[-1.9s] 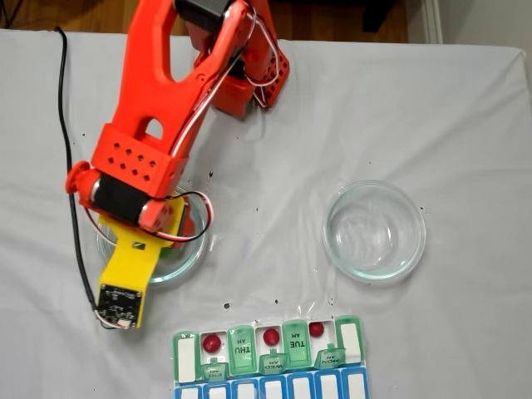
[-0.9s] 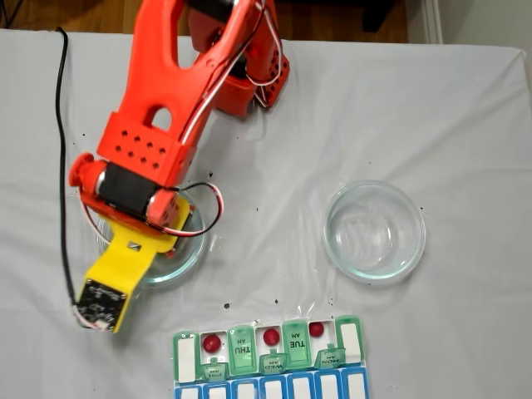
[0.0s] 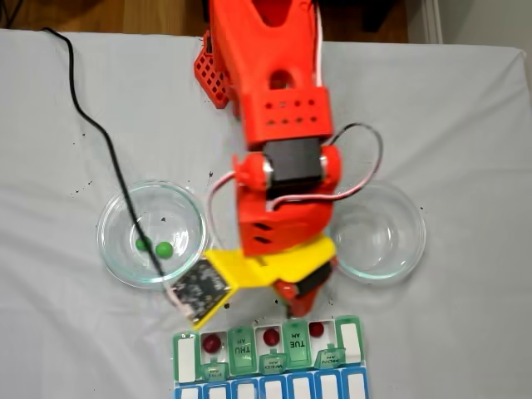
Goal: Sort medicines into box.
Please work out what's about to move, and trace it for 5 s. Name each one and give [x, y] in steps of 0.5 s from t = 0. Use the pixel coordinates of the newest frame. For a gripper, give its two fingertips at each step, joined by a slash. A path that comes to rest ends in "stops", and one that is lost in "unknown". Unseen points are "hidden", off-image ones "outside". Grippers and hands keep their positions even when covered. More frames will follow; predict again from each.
green pill: hidden [326, 332] [327, 333] [328, 338] [322, 348] [324, 343] stops
gripper: [280, 303]/[287, 312] [313, 329]/[320, 339] [323, 324]/[331, 332] [322, 342]/[329, 350] [311, 347]/[329, 366] [304, 324]/[312, 332] [210, 288]/[210, 288] [166, 253]/[166, 257] [159, 238]/[157, 261] [155, 238]/[154, 266] [159, 236]/[158, 264]

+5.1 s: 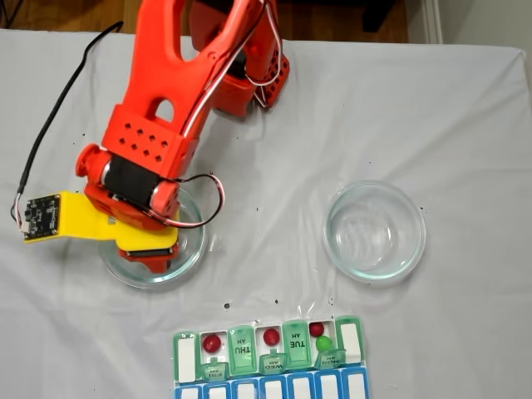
gripper: [159, 236]/[159, 263] [160, 239]/[160, 263] [162, 242]/[162, 251] [164, 232]/[165, 242] [178, 262]/[179, 272] [244, 317]/[248, 326] [265, 324]/[268, 333] [263, 340]/[267, 351] [247, 320]/[251, 331] [166, 252]/[166, 252] [144, 225]/[145, 236]

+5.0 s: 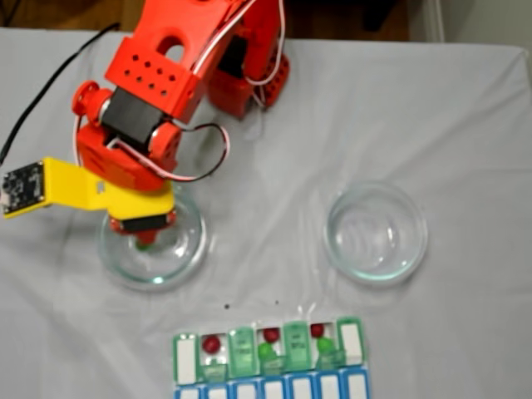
green pill: [144, 244] [144, 244] hidden hidden hidden hidden hidden [175, 276] [191, 316] hidden hidden
gripper: [144, 225]/[145, 236] [124, 226]/[134, 241] [131, 239]/[146, 257] [137, 238]/[152, 256] [136, 241]/[148, 255] [139, 242]/[144, 248] [147, 242]/[151, 249] [164, 271]/[167, 279] [199, 314]/[200, 323] [199, 337]/[200, 346] [210, 342]/[212, 350]

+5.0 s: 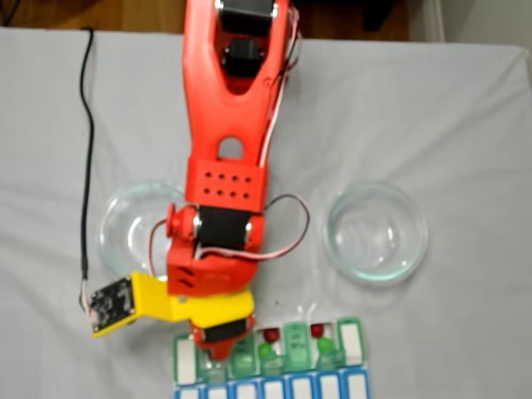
green MON lid: [331, 359] [331, 359] [331, 359] [331, 359] [329, 354] [326, 347] [324, 342] stops
green WED lid: [274, 364] [274, 364] [274, 364] [274, 364] [274, 364] [274, 364] [274, 364] [274, 364] [274, 364] [273, 363] [271, 353]
gripper: [210, 342]/[212, 350] [210, 348]/[214, 372] [221, 345]/[221, 345] [337, 372]/[337, 372] [332, 376]/[332, 376] [331, 340]/[331, 340] [311, 323]/[311, 323] [322, 310]/[322, 310] [295, 364]/[295, 364] [280, 383]/[280, 383] [273, 353]/[273, 353]

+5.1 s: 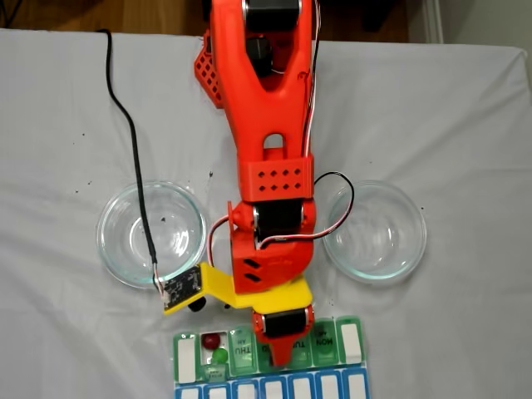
gripper: [275, 349]/[275, 349] [279, 337]/[279, 337] [274, 327]/[274, 327] [262, 338]/[262, 338] [265, 321]/[265, 321] [261, 357]/[261, 357] [267, 347]/[267, 347] [270, 329]/[270, 329] [272, 329]/[272, 329] [259, 347]/[259, 347] [182, 370]/[182, 370]

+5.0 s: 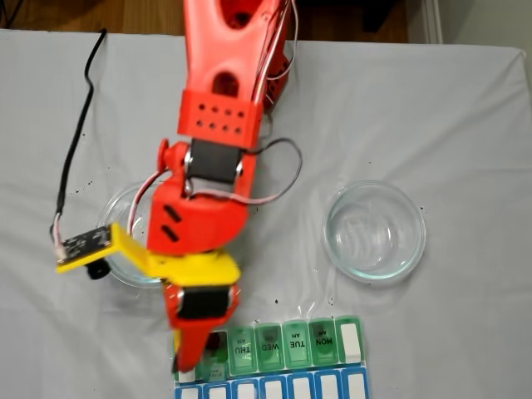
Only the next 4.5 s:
green FRI lid: [215, 372] [215, 372] [214, 360] [214, 357] [214, 355] stops
gripper: [182, 370]/[182, 370] [189, 389]/[189, 389] [205, 374]/[205, 374] [210, 342]/[210, 342] [211, 341]/[211, 341] [214, 343]/[214, 343] [216, 332]/[216, 332] [214, 316]/[214, 316] [211, 304]/[211, 304] [210, 289]/[210, 289]

